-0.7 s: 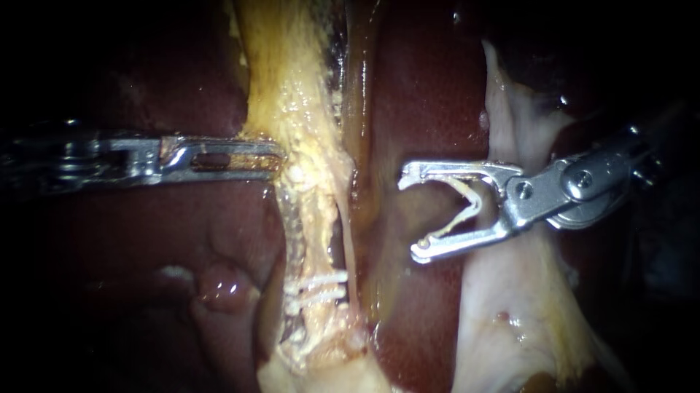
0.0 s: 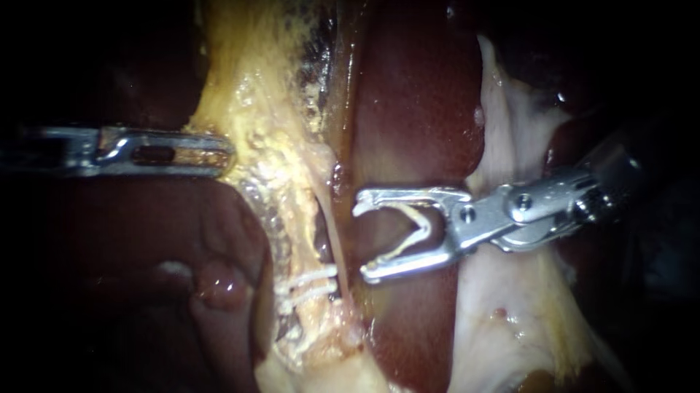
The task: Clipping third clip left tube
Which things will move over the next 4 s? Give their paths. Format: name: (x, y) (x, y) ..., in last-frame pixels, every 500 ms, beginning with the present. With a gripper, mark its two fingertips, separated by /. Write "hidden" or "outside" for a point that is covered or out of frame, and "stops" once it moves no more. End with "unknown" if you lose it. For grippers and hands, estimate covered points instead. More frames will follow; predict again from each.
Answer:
white surgical clip: (394, 235) (352, 244) (320, 252) (308, 260) (298, 260) (283, 254) (271, 246) (271, 236) (271, 240)
yellowish gallbladder with duct: (280, 136) (272, 136) (268, 136) stops
left gripper: (233, 158)/(230, 154) (217, 159)/(214, 155) (208, 159)/(205, 155) stops
right gripper: (355, 206)/(364, 277) (318, 221)/(326, 284) (291, 232)/(294, 291) (282, 238)/(280, 300) (269, 242)/(273, 301) (249, 242)/(260, 290) (232, 240)/(250, 276) (235, 233)/(248, 258) (237, 243)/(241, 257)

